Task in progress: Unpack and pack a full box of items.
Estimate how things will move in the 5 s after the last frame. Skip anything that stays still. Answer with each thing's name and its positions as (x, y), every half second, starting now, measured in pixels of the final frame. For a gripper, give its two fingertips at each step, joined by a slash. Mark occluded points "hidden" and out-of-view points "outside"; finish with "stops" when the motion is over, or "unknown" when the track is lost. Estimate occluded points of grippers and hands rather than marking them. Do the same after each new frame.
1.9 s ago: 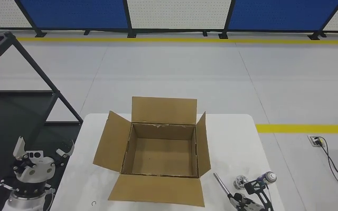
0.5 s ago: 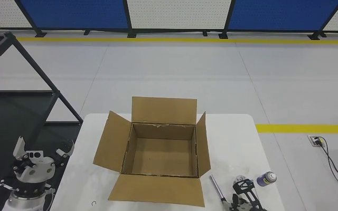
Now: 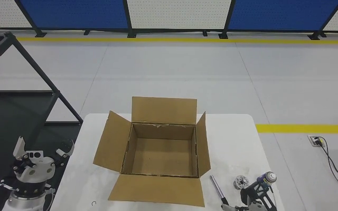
robot's left gripper: (73, 141)/(18, 138) (73, 141)/(18, 138) (78, 142)/(25, 136) (85, 160)/(29, 156) (92, 162)/(41, 158) (89, 161)/(34, 157) (87, 159)/(31, 156) (82, 158)/(24, 155) stops
robot's right gripper: (221, 208)/(243, 193) outside/(244, 189) (227, 209)/(243, 177) (220, 207)/(241, 164) (214, 206)/(238, 168) outside/(245, 196) outside/(239, 195) (217, 209)/(231, 191) (218, 204)/(228, 193) (220, 203)/(225, 196) (226, 198)/(227, 198)

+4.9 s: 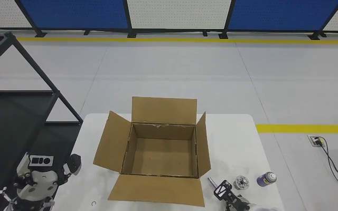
metal rod with black band: (227, 200) (246, 202) (252, 197) (245, 190) (207, 173) (169, 157) (154, 150) (154, 150) (154, 150) (154, 150) (161, 145)
robot's right gripper: (224, 199)/(224, 198) (245, 203)/(245, 203) (249, 197)/(250, 196) (241, 189)/(242, 188) (184, 150)/(185, 149) (151, 149)/(152, 148) (151, 149)/(152, 148) (151, 149)/(152, 148) (151, 149)/(152, 148) (149, 151)/(154, 145) (156, 146)/(158, 145)

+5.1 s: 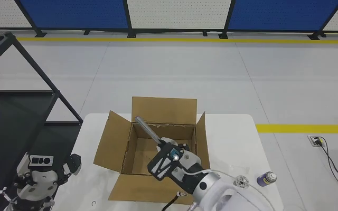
metal rod with black band: (162, 143) (160, 141) (158, 139) (158, 141) (162, 150) (166, 155) stops
robot's left gripper: (82, 158)/(23, 155) (82, 158)/(24, 155) (80, 155)/(22, 150) (69, 152)/(5, 149) (69, 152)/(5, 149) (69, 152)/(5, 149) (69, 152)/(5, 149) (69, 152)/(5, 149) (69, 152)/(5, 149) (71, 147)/(11, 147) (90, 139)/(48, 138)
robot's right gripper: (159, 144)/(160, 142) (160, 139)/(161, 138) (160, 140)/(161, 138) (157, 141)/(158, 140) (159, 149)/(159, 148) (163, 154)/(164, 153) (162, 160)/(166, 152) (157, 155)/(163, 144) (154, 163)/(168, 137) (146, 159)/(177, 123) (175, 159)/(214, 125)

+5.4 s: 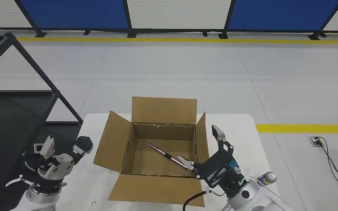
silver cylindrical metal part: hidden (241, 183) (241, 183) (241, 183) (241, 183) (241, 182) (244, 148) (216, 133) (181, 130) (164, 134) (165, 139)
robot's left gripper: (90, 139)/(48, 138) (102, 136)/(67, 132) (104, 133)/(70, 128) (104, 133)/(70, 128) (104, 133)/(70, 128) (104, 133)/(70, 128) (104, 133)/(70, 128) (104, 133)/(70, 128) (97, 130)/(63, 123) (87, 131)/(48, 125) (87, 131)/(48, 125)
robot's right gripper: (175, 159)/(214, 125) (212, 167)/(247, 135) (239, 199)/(266, 170) (230, 198)/(253, 174) (229, 194)/(251, 173) (235, 185)/(245, 176) (236, 151)/(249, 140) (197, 133)/(209, 118) (170, 142)/(177, 127) (160, 141)/(164, 128) (162, 143)/(165, 131)

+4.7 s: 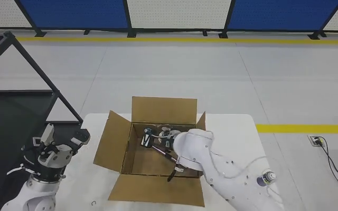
silver cylindrical metal part: (164, 137) (166, 140) (167, 143) (166, 143) (168, 143) (168, 143) (170, 143) (176, 145) (170, 144) stops
robot's right gripper: (162, 143)/(165, 131) (163, 145)/(167, 134) (164, 150)/(167, 140) (160, 150)/(165, 136) (159, 155)/(167, 130) (156, 157)/(165, 128) (160, 159)/(172, 126) (166, 161)/(184, 127) (165, 164)/(187, 125) (235, 177)/(271, 140) (265, 193)/(295, 173)

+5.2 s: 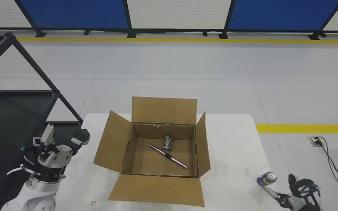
purple spray can: (266, 179) (266, 179) (268, 174) (249, 165) (192, 158) (168, 144) hidden hidden hidden hidden hidden
robot's right gripper: (263, 189)/(292, 176) (261, 185)/(285, 174) (261, 175)/(272, 170) (252, 158)/(262, 150) (174, 161)/(181, 148) (158, 142)/(164, 132) (158, 141)/(164, 131) (161, 140)/(167, 133) (166, 140)/(172, 134) stops

